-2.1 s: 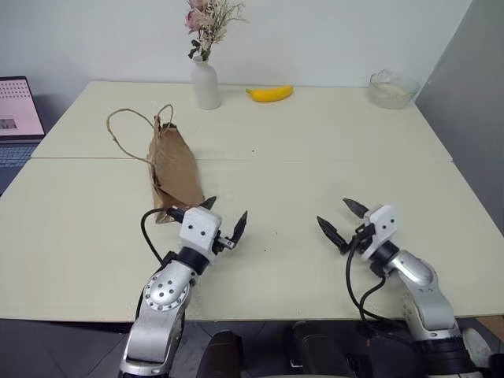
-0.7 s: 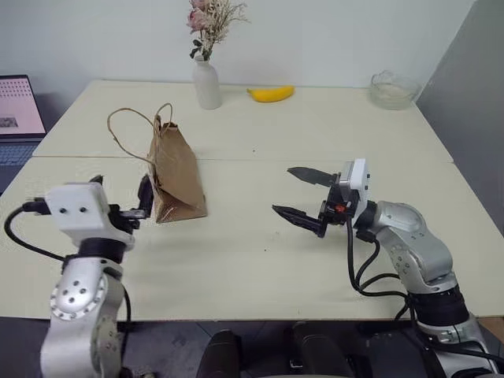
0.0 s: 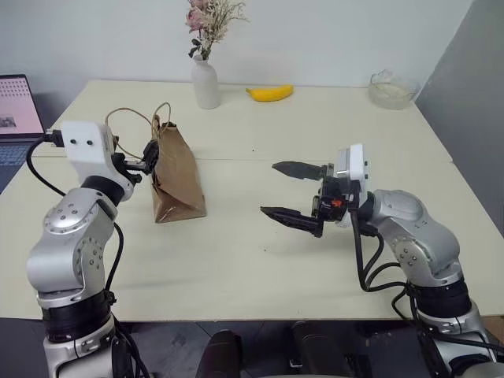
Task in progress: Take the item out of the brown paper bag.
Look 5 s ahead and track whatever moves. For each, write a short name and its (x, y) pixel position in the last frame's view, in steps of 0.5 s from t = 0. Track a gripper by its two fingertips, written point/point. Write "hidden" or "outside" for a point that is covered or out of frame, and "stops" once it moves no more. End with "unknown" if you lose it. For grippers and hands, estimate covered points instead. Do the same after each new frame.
brown paper bag: (172, 171) (173, 171) (173, 170) (195, 162) (226, 152) (228, 161) (229, 171) stops
left gripper: (115, 137)/(155, 140) (133, 118)/(164, 123) (149, 114)/(157, 117) (189, 98)/(193, 102) (237, 82)/(240, 88) (238, 95)/(243, 109) (240, 108)/(247, 130) (214, 111)/(224, 129) (194, 132)/(204, 149) (203, 146)/(212, 162) (197, 169)/(206, 184)
right gripper: (272, 165)/(260, 208) (265, 164)/(256, 208) (266, 166)/(256, 209) (281, 178)/(269, 219) (300, 191)/(283, 231) (303, 190)/(283, 230) (305, 190)/(282, 228) (298, 191)/(277, 229) (289, 191)/(272, 230) (284, 193)/(268, 234) (281, 194)/(266, 236)

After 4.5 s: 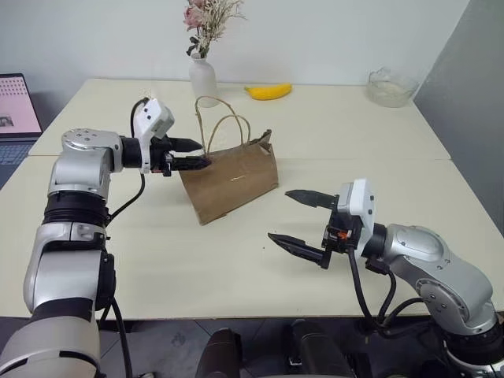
brown paper bag: (229, 172) (229, 172) (229, 172) (229, 171) (227, 166) (227, 164) (227, 164) (227, 164) (226, 167) (225, 187) (237, 226)
left gripper: (203, 146)/(212, 162) (197, 169)/(206, 184) (197, 194)/(207, 208) (213, 215)/(226, 228) (200, 201)/(214, 214) (204, 196)/(218, 209) (187, 190)/(208, 206) (163, 200)/(201, 224) (163, 213)/(202, 236) (174, 242)/(209, 271) (180, 267)/(206, 306)
right gripper: (284, 193)/(268, 234) (281, 194)/(266, 236) (279, 196)/(265, 238) (281, 199)/(265, 240) (283, 204)/(268, 243) (282, 202)/(267, 241) (282, 183)/(266, 217) (274, 140)/(265, 166) (249, 123)/(258, 152) (249, 166)/(248, 169) (262, 207)/(262, 216)

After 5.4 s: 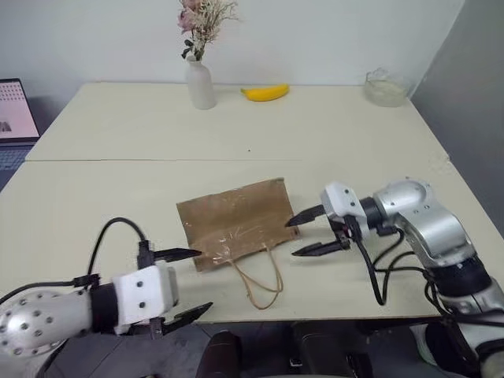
brown paper bag: (239, 227) (241, 226) (241, 226) (239, 229) (240, 232) (240, 232) (240, 232) (239, 232) (240, 230) (244, 218) (240, 205)
left gripper: (202, 253)/(213, 302) (251, 252)/(250, 293) (269, 259)/(268, 272) (263, 267)/(262, 272) (261, 263)/(261, 287) (272, 271)/(269, 296) (276, 265)/(276, 269) (273, 258)/(273, 261) (270, 240)/(270, 243) (264, 169)/(265, 172) (247, 123)/(249, 126)
right gripper: (285, 225)/(291, 254) (309, 242)/(312, 272) (310, 263)/(312, 295) (291, 267)/(290, 298) (295, 271)/(295, 300) (302, 279)/(301, 309) (301, 283)/(302, 315) (273, 290)/(273, 319) (257, 294)/(255, 306) (255, 289)/(254, 293) (250, 283)/(250, 287)

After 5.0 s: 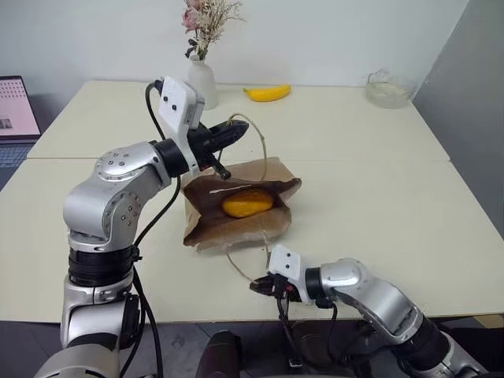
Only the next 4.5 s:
brown paper bag: (240, 205) (244, 208) (243, 211) (241, 209) (241, 209) (240, 207) (237, 202) (234, 198) (233, 195) (228, 188)
yellow mango: (247, 203) (248, 206) (247, 209) (248, 208) (250, 207) (249, 209) (261, 195) (304, 174) (347, 179) (343, 178)
left gripper: (247, 123)/(249, 126) (264, 162)/(266, 166) (261, 165)/(264, 170) (255, 147)/(258, 152) (251, 130)/(254, 134) (247, 130)/(250, 134) (238, 129)/(241, 133) (234, 132)/(237, 135) (228, 135)/(232, 140) (210, 129)/(217, 136)
right gripper: (250, 283)/(250, 287) (273, 241)/(265, 274) (272, 234)/(266, 264) (252, 206)/(239, 228) (249, 203)/(239, 227) (248, 200)/(241, 223) (263, 181)/(257, 211) (304, 161)/(297, 193) (344, 168)/(337, 192) (320, 159)/(305, 196)

